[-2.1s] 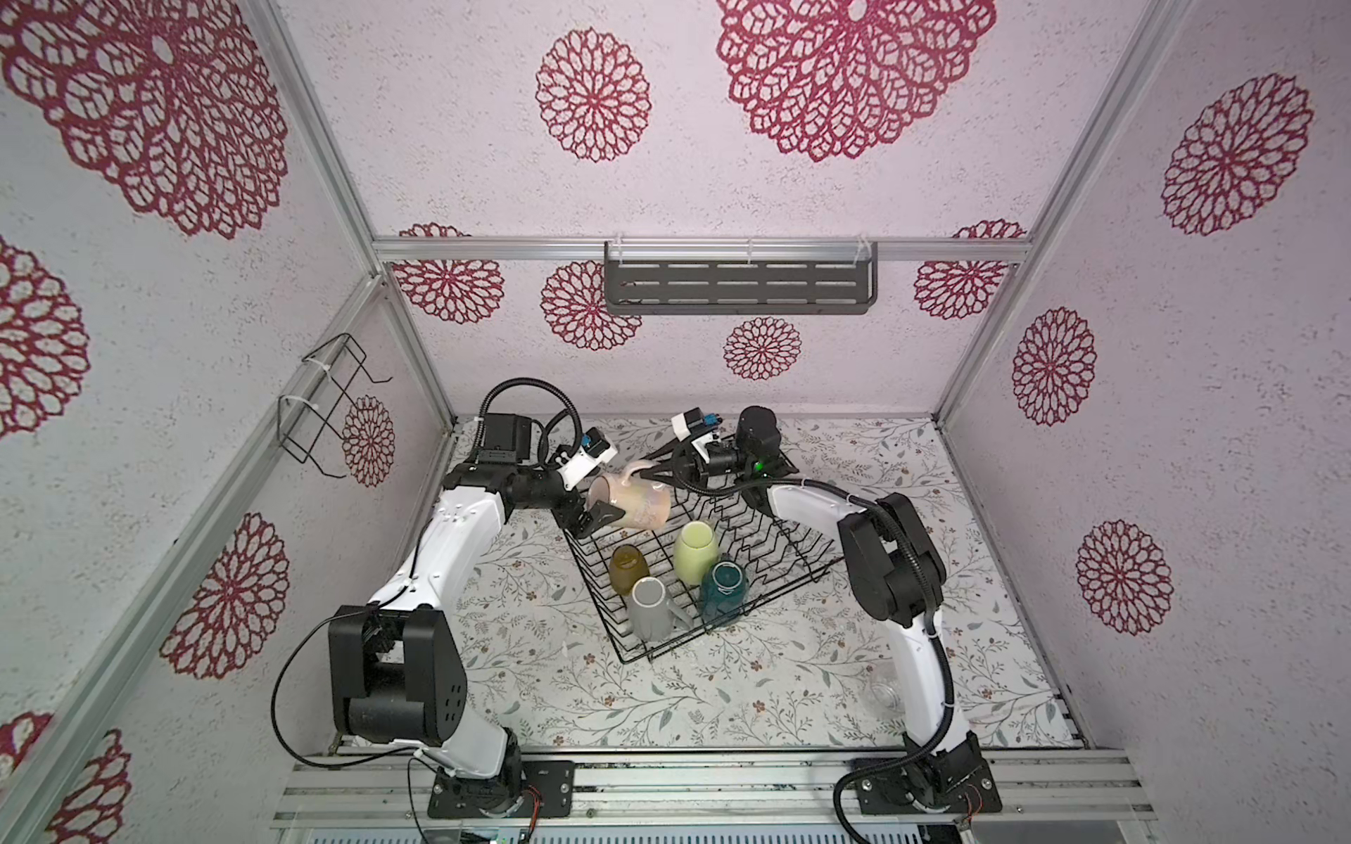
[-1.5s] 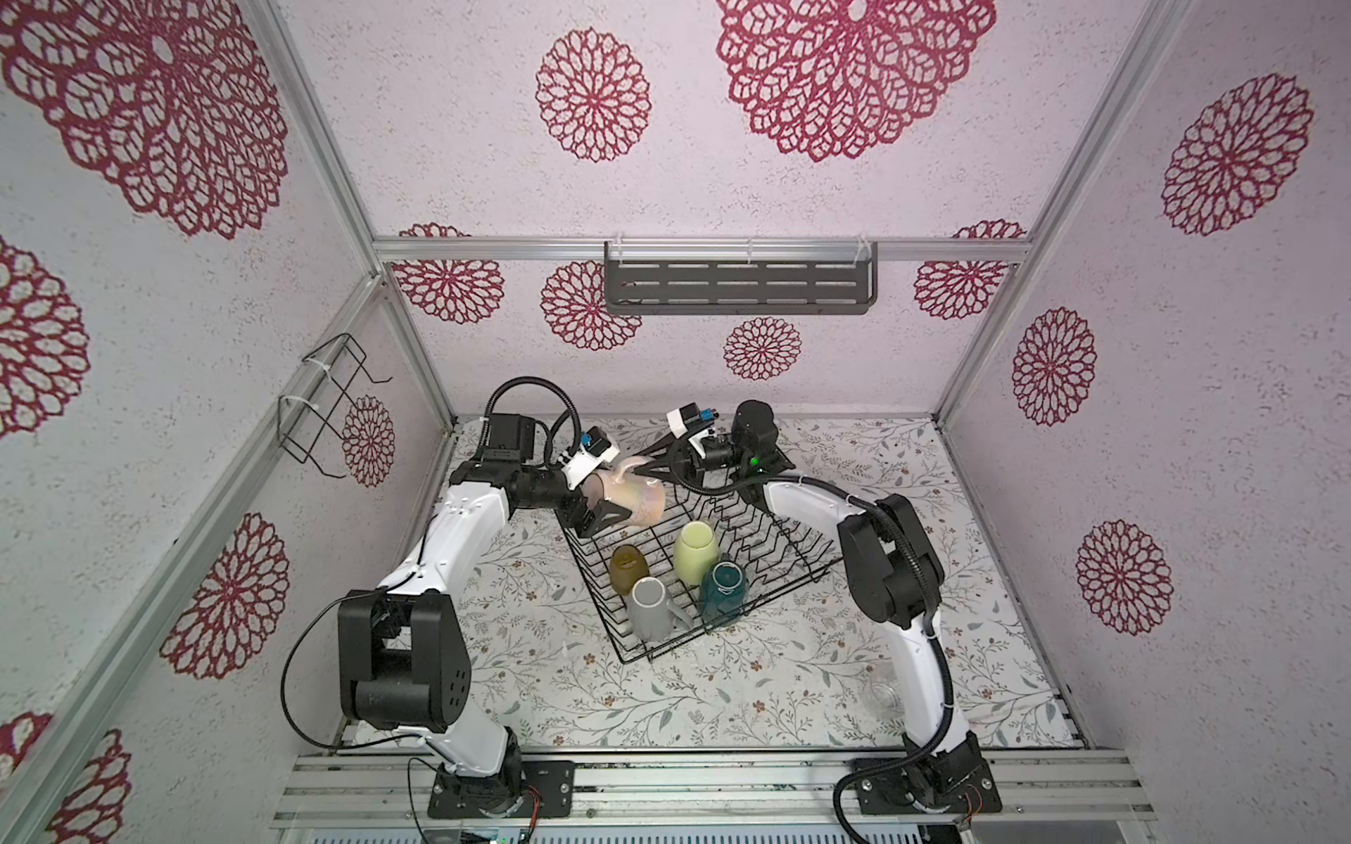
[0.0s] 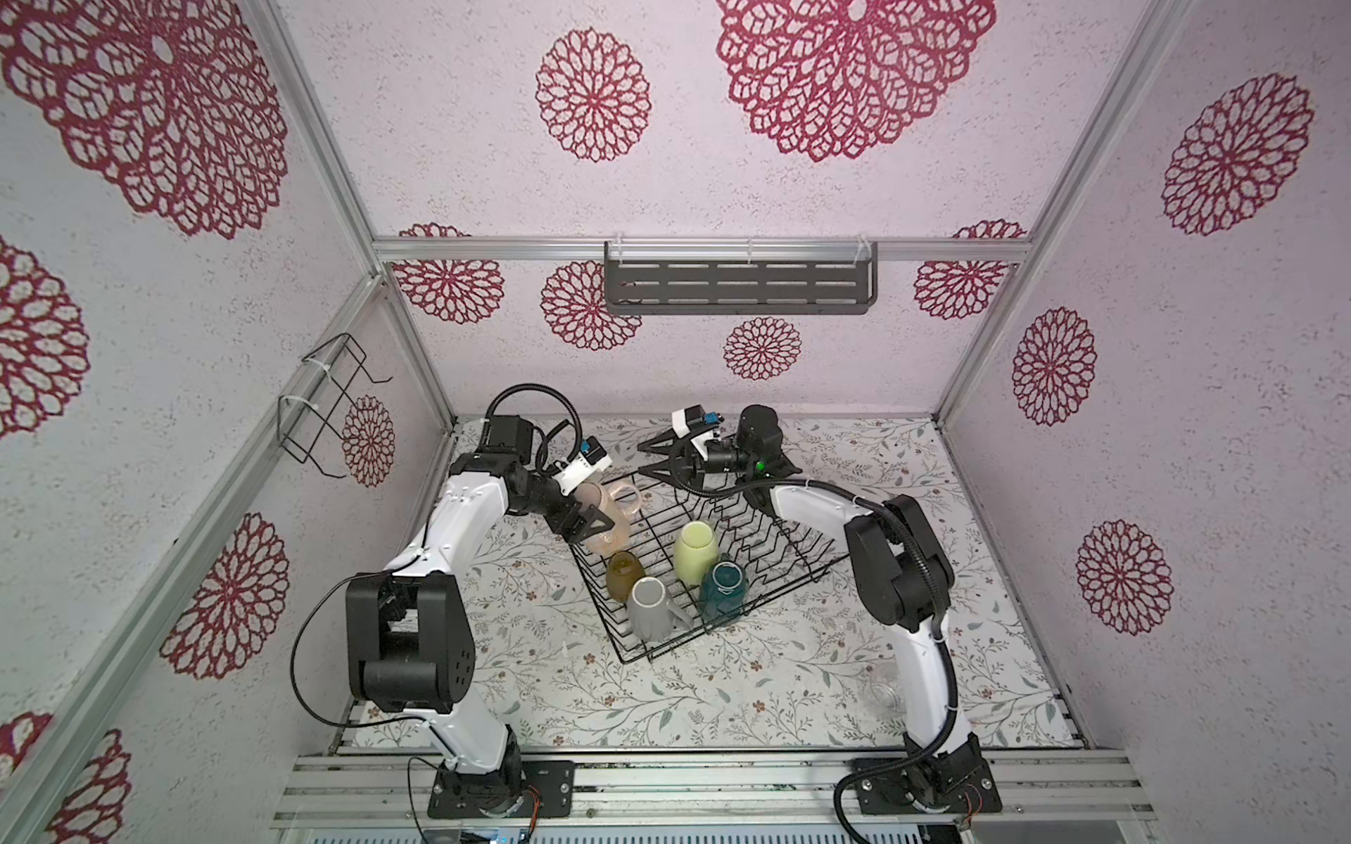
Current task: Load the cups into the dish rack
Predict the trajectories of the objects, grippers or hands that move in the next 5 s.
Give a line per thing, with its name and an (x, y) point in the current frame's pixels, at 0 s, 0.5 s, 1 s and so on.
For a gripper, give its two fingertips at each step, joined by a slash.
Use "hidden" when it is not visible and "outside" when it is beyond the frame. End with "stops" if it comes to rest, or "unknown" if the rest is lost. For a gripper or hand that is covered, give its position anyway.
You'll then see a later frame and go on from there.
robot's left gripper: (589, 492)/(611, 524) (595, 494)/(619, 528) (605, 504)/(630, 534) (604, 489)/(634, 522) (591, 448)/(630, 482) (536, 449)/(592, 446) (538, 483)/(590, 468) (539, 516)/(590, 495) (585, 564)/(635, 551) (616, 569)/(666, 564) (701, 610)/(752, 625)
robot's right gripper: (640, 469)/(639, 447) (675, 455)/(685, 426) (730, 441)/(755, 424) (785, 472)/(841, 476) (827, 512)/(882, 535) (871, 611)/(917, 643) (862, 675)/(891, 694) (841, 673)/(845, 675) (765, 672)/(774, 672) (755, 660)/(784, 660) (859, 586)/(895, 607)

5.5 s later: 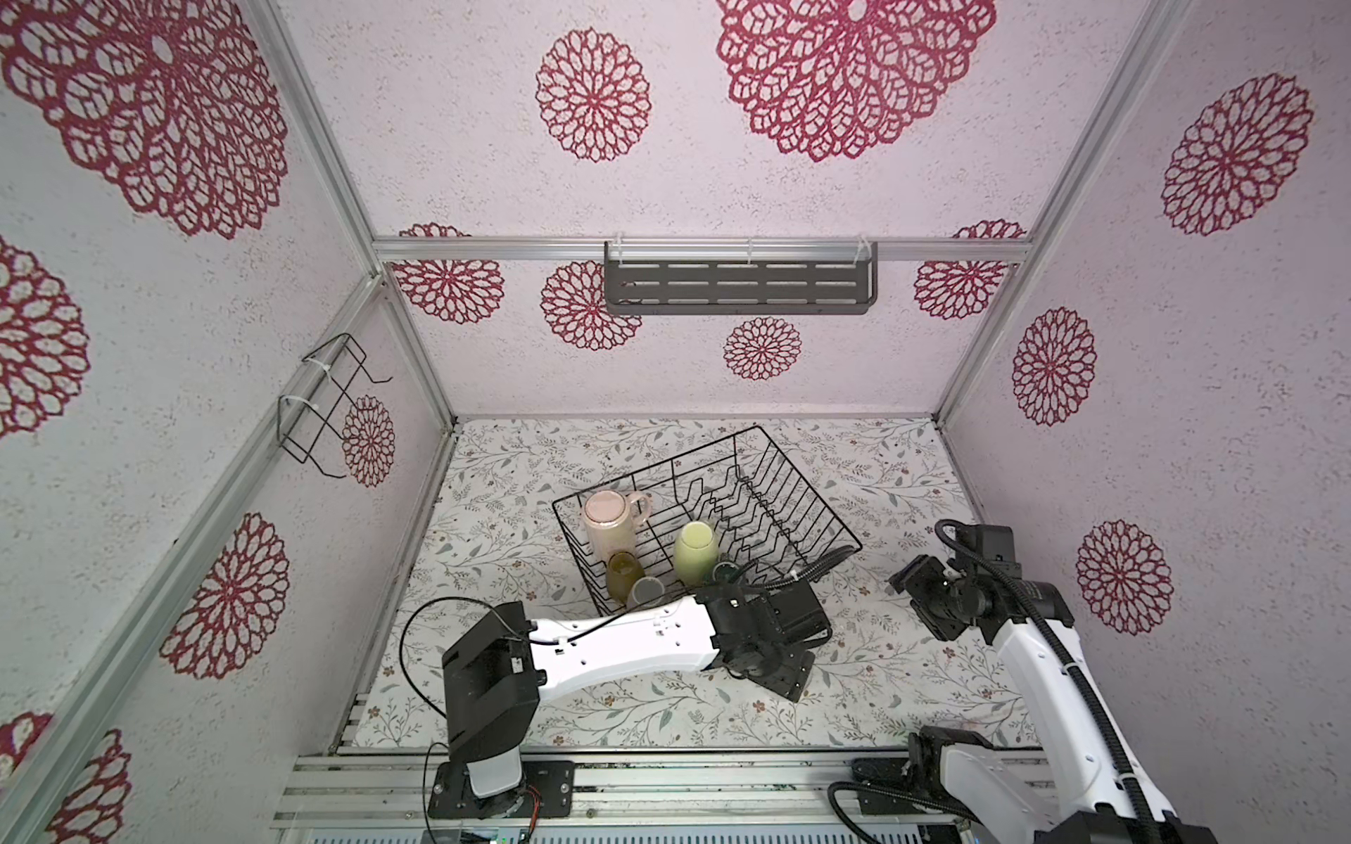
clear glass: hidden hidden (783, 698) (770, 641) (738, 558) (740, 534) (747, 532) (749, 525) (737, 501) (706, 491) (678, 492)
robot's left gripper: (754, 659)/(800, 680) (752, 663)/(793, 685) (767, 670)/(774, 673) (742, 631)/(745, 632) (703, 546)/(705, 546) (734, 538)/(735, 538) (747, 532)/(748, 532) (744, 533)/(745, 533) (672, 526)/(685, 518) (541, 557)/(588, 528) (472, 599)/(523, 560)
robot's right gripper: (891, 579)/(918, 611) (890, 582)/(916, 613) (886, 588)/(910, 619) (855, 559)/(874, 587) (777, 532)/(787, 558) (774, 513)/(768, 519) (762, 524)/(748, 526) (755, 529)/(748, 531) (731, 501)/(736, 500) (697, 480)/(722, 480) (654, 487)/(684, 477)

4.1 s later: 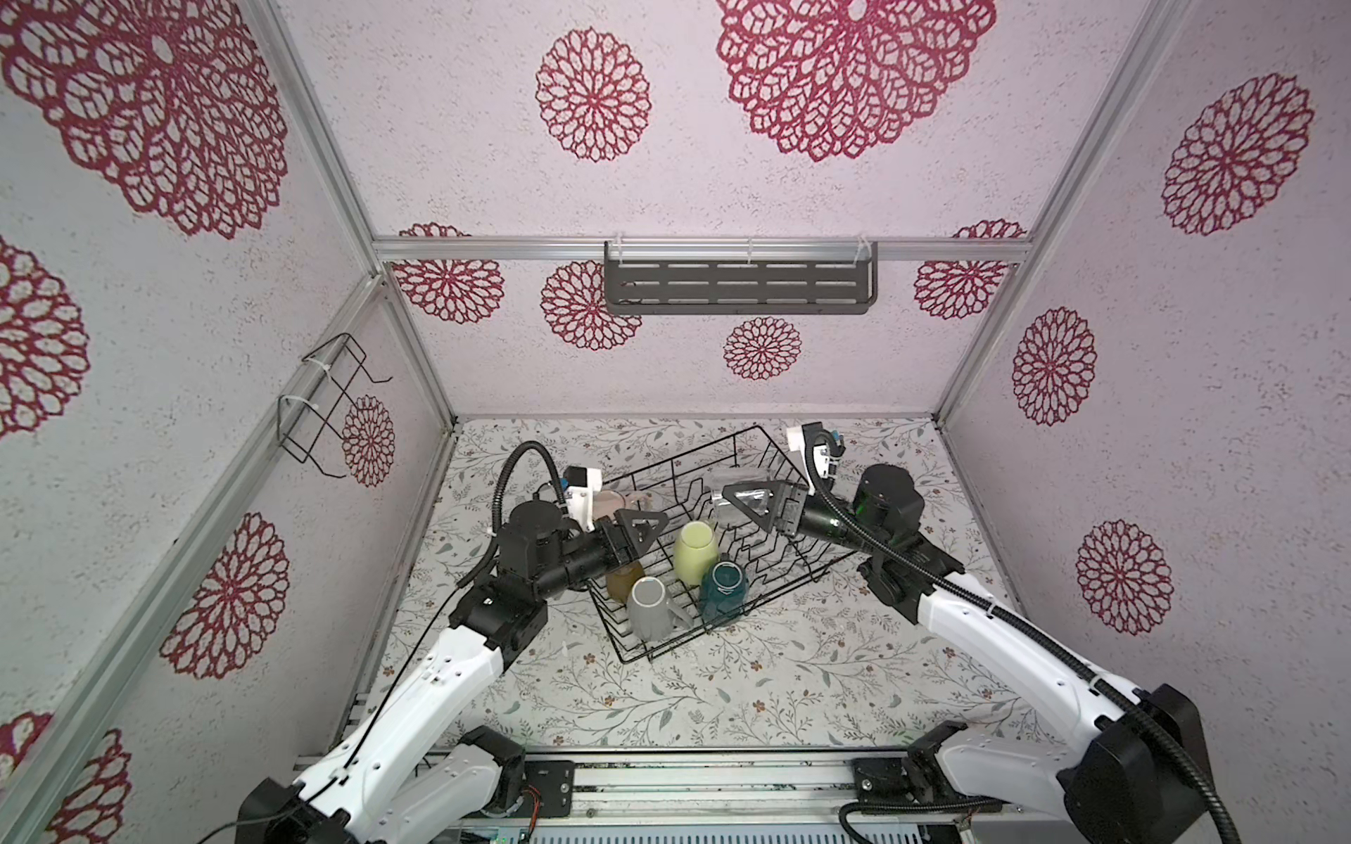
pink mug: (612, 521) (612, 521) (611, 521) (610, 521) (610, 521) (610, 520) (610, 519) (610, 519) (612, 517) (638, 511) (638, 511)
clear glass: (735, 496) (698, 490) (674, 494) (665, 500) (665, 500) (665, 500) (665, 500) (665, 500) (669, 500) (692, 498) (692, 498)
black wire dish rack: (703, 540) (703, 540) (703, 540) (703, 540) (703, 540) (703, 540) (703, 540) (703, 540) (707, 540) (730, 544) (730, 544)
robot's left gripper: (650, 528)/(667, 518) (517, 571)/(566, 538) (472, 601)/(523, 562) (479, 601)/(528, 562) (475, 604)/(521, 564) (479, 596)/(526, 558) (480, 595)/(523, 556) (481, 594)/(523, 554) (482, 590)/(524, 551) (482, 576)/(526, 542) (474, 548)/(522, 523)
robot's right gripper: (725, 491)/(735, 490) (690, 481)/(717, 479) (652, 493)/(681, 482) (657, 510)/(685, 496) (658, 511)/(687, 495) (651, 515)/(688, 494) (693, 489)/(735, 475) (753, 505)/(792, 497) (762, 522)/(789, 518) (792, 518)/(840, 523) (887, 482)/(938, 506)

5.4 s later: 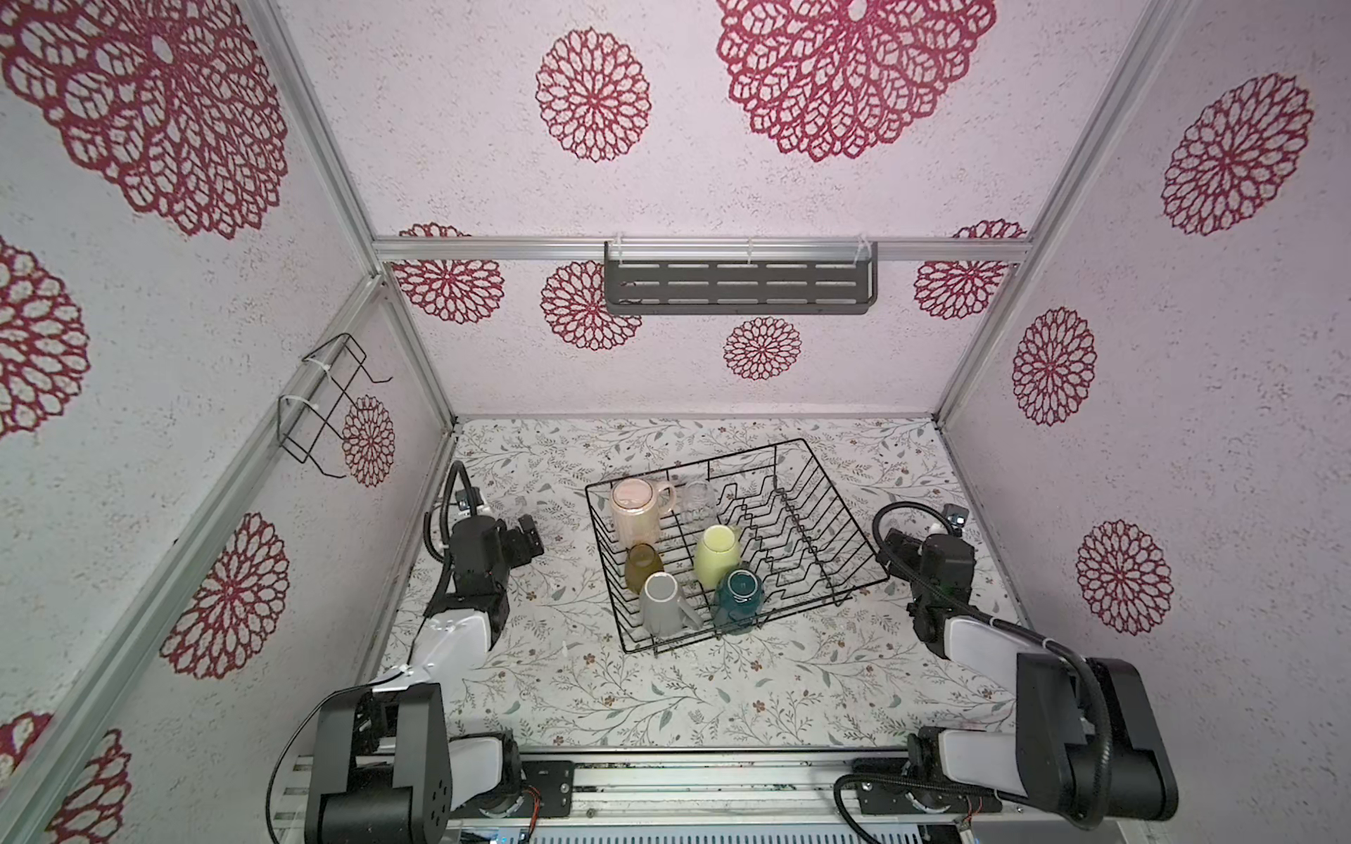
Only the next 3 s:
pink mug: (638, 511) (610, 509) stops
clear glass: (692, 498) (671, 502) stops
black wire dish rack: (730, 544) (703, 546) stops
light green cup: (716, 555) (686, 557) (669, 561) stops
teal mug: (739, 597) (703, 601) (684, 606) stops
light grey mug: (663, 603) (629, 603) (606, 603) stops
amber glass: (644, 565) (612, 565) (597, 563) stops
robot's right gripper: (891, 532)/(943, 551) (842, 535)/(895, 534) (867, 538)/(924, 543) (876, 538)/(932, 546) stops

